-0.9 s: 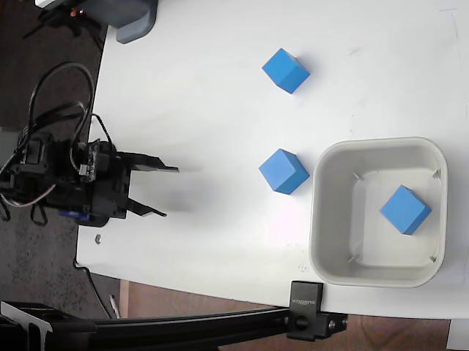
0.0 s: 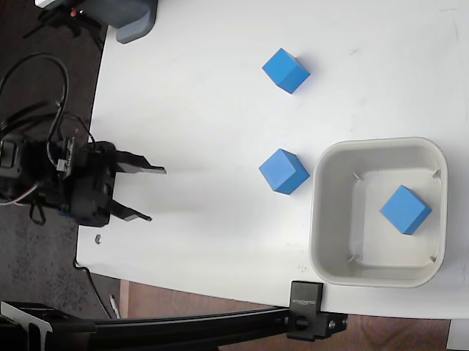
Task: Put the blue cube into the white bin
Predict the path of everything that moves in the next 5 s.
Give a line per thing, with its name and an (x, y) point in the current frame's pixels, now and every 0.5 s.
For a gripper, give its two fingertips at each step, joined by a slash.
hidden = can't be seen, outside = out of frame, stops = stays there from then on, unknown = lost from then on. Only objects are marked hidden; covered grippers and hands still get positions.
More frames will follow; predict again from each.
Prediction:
blue cube: (284, 172) (284, 172) (284, 172) (284, 172) (284, 172) (284, 172) (284, 171) (287, 172) (284, 172) (285, 176) (346, 204)
black robot gripper: (166, 171)/(152, 219) (201, 167)/(201, 219) (225, 144)/(239, 190) (250, 134)/(270, 177) (267, 136)/(289, 177) (273, 141)/(295, 182) (275, 144)/(296, 184) (284, 154)/(301, 192) (281, 154)/(297, 185) (285, 154)/(295, 195) (328, 165)/(326, 223)

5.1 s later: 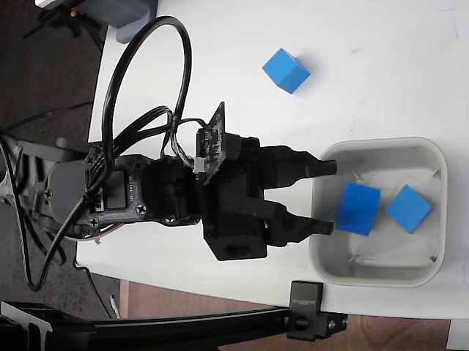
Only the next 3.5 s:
blue cube: (358, 209) (374, 219) stops
blue cube: (409, 209) (418, 220) stops
black robot gripper: (336, 167)/(333, 228) (277, 148)/(270, 207) (181, 143)/(174, 192) (180, 152)/(170, 199) (179, 161)/(166, 206) stops

